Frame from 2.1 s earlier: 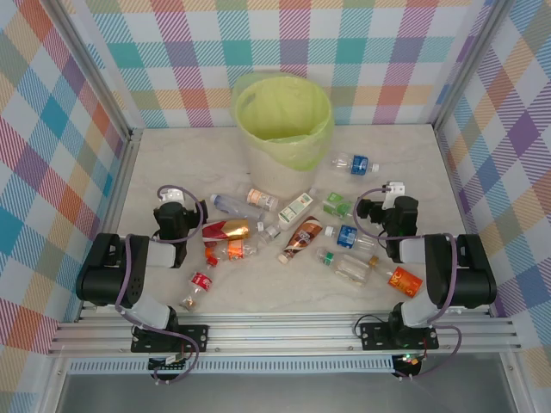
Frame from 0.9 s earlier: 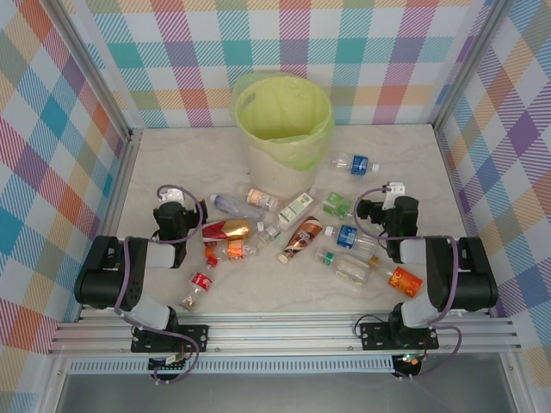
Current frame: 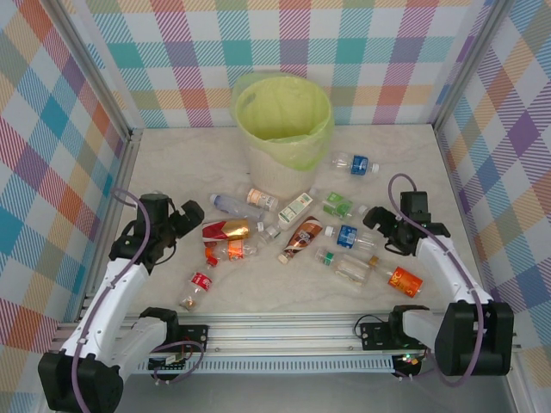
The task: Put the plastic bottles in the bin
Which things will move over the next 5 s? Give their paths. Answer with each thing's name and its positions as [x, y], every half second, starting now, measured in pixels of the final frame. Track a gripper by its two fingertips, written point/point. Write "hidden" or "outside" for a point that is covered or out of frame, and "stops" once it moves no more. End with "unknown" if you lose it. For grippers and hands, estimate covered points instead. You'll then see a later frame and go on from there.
clear bottle with red label and red cap: [198, 286] [198, 286] [199, 287] [203, 286] [200, 280] [223, 194] [247, 114] [264, 107] [263, 116] hidden hidden
robot's left gripper: [170, 229]/[196, 211] [174, 257]/[204, 243] [179, 280]/[211, 272] [192, 287]/[216, 281] [191, 280]/[209, 274] [217, 199]/[233, 194] [241, 96]/[259, 94] [257, 98]/[275, 96] [255, 115]/[275, 114] [249, 112]/[280, 110] [227, 141]/[258, 137]
robot's right gripper: [371, 220]/[395, 237] [374, 220]/[401, 237] [374, 219]/[400, 235] [374, 216]/[400, 233] [373, 212]/[398, 229] [377, 201]/[399, 217] [377, 194]/[398, 210] [374, 198]/[396, 214] [373, 202]/[396, 218] [371, 204]/[397, 218] [362, 201]/[390, 208]

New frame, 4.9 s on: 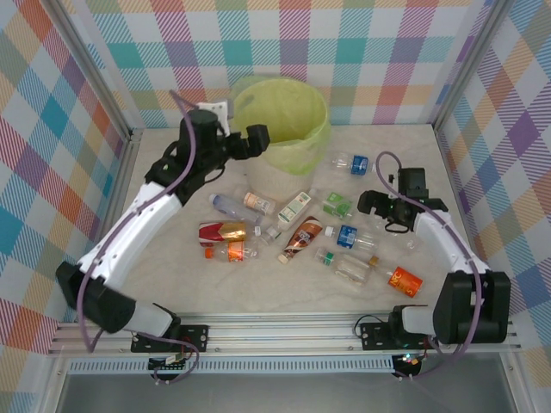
clear bottle with blue label: [354, 164] [354, 164] [354, 161] [352, 158] [357, 161] [364, 156] [346, 111] [311, 82] [293, 91] hidden hidden
robot's left gripper: [232, 133]/[263, 130] [179, 188]/[210, 178] [159, 211]/[188, 195] [164, 217]/[193, 201] [173, 220]/[202, 205] [188, 235]/[214, 220] [179, 234]/[202, 218] [181, 230]/[206, 216] [177, 228]/[202, 214] [180, 230]/[206, 216] [185, 233]/[210, 218]
robot's right gripper: [364, 204]/[392, 213] [350, 164]/[375, 157] [346, 165]/[364, 150] [346, 171]/[358, 161] [348, 173]/[364, 168] [352, 161]/[370, 161] [335, 116]/[353, 116] [283, 96]/[301, 89] [285, 114]/[305, 106] [286, 124]/[311, 112] [285, 118]/[318, 105]

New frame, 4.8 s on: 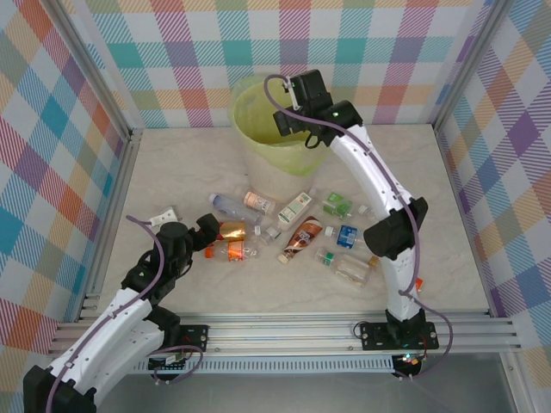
small bottle with orange label and orange cap: [232, 251] [232, 251] [232, 251] [232, 251] [231, 251] [229, 252] [227, 252] [225, 207] [224, 150] [243, 109] [260, 108]
robot's left gripper: [184, 232]/[209, 218] [187, 233]/[211, 218] [196, 239]/[216, 220] [204, 263]/[218, 238] [215, 264]/[225, 242] [221, 262]/[228, 243] [219, 257]/[227, 242] [209, 232]/[221, 221] [208, 155]/[222, 148] [226, 91]/[241, 85] [247, 98]/[262, 93]
robot's right gripper: [284, 119]/[314, 106] [290, 131]/[323, 119] [297, 171]/[325, 160] [303, 172]/[331, 161] [301, 173]/[330, 162] [303, 172]/[331, 161] [306, 172]/[335, 162] [313, 171]/[344, 163] [325, 167]/[358, 163] [331, 168]/[365, 165] [335, 171]/[368, 169]

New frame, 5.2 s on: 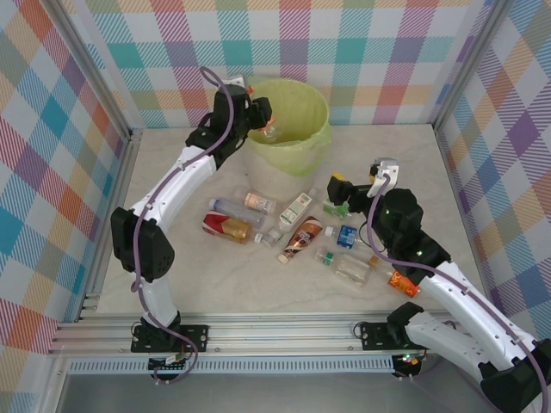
unlabelled clear bottle with white cap: [388, 228] [388, 228] [388, 228] [388, 228] [388, 228] [389, 227] [390, 226] [391, 224] [397, 214] [393, 195] [375, 164]
bottle with orange label and gold cap: [397, 276] [397, 276] [397, 276] [397, 276] [397, 276] [396, 276] [395, 277] [394, 277] [391, 274] [383, 270] [382, 270]
robot's left gripper: [247, 107]/[263, 103] [235, 113]/[256, 109] [235, 114]/[264, 110] [233, 124]/[264, 117] [221, 141]/[250, 131] [213, 154]/[242, 144] [196, 163]/[226, 152] [190, 167]/[220, 156] [190, 171]/[220, 159] [185, 183]/[214, 170] [182, 207]/[206, 189]
robot's right gripper: [335, 174]/[368, 172] [335, 175]/[369, 173] [336, 177]/[369, 177] [349, 197]/[383, 199] [370, 209]/[403, 209] [383, 229]/[414, 223] [382, 235]/[410, 228] [381, 231]/[403, 226] [386, 218]/[403, 215] [383, 193]/[399, 195] [359, 161]/[371, 163]

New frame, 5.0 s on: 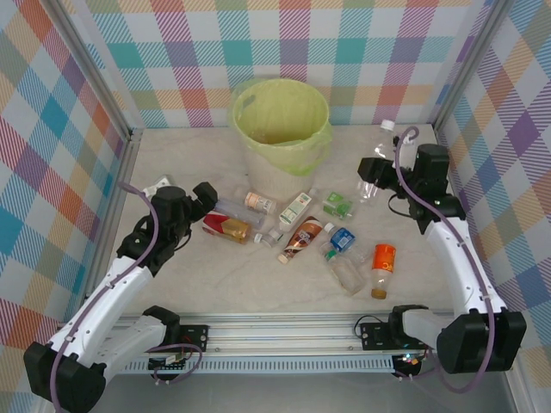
unlabelled clear bottle with white cap: [375, 164] [335, 110] [311, 102] [291, 105] hidden hidden hidden hidden hidden hidden hidden
robot's left gripper: [182, 207]/[207, 189] [180, 210]/[203, 191] [178, 215]/[201, 195] [175, 218]/[198, 198] [176, 220]/[199, 200] [179, 223]/[202, 202] [183, 230]/[206, 209] [198, 234]/[217, 210] [212, 241]/[227, 215] [219, 242]/[234, 219] [212, 243]/[227, 226]
robot's right gripper: [359, 162]/[372, 164] [320, 105]/[331, 103] [291, 80]/[303, 79] [279, 109]/[298, 105] [287, 110]/[312, 105] [280, 110]/[309, 104] [294, 138]/[326, 131] [323, 177]/[356, 174] [327, 175]/[359, 174] stops

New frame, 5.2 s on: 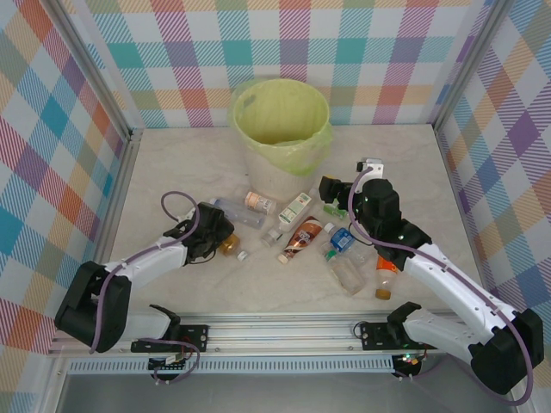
red and gold bottle: [222, 236] [224, 231] [226, 206] [223, 142] [233, 98] [247, 95] [259, 107] [271, 120] [285, 128] [290, 132] [291, 133]
robot's left gripper: [210, 242]/[225, 227] [211, 235]/[227, 223] [213, 209]/[230, 199] [206, 140]/[224, 132] [211, 90]/[232, 83] [239, 96]/[259, 92] [253, 102]/[272, 101] [258, 118]/[281, 118] [263, 114]/[292, 111] [256, 104]/[285, 100] [239, 129]/[267, 124]
robot's right gripper: [327, 177]/[358, 178] [328, 176]/[359, 178] [331, 177]/[363, 181] [334, 177]/[366, 182] [342, 177]/[374, 183] [344, 181]/[376, 187] [344, 183]/[376, 189] [344, 184]/[376, 190] [345, 185]/[377, 192] [355, 206]/[385, 218] [378, 233]/[407, 250]

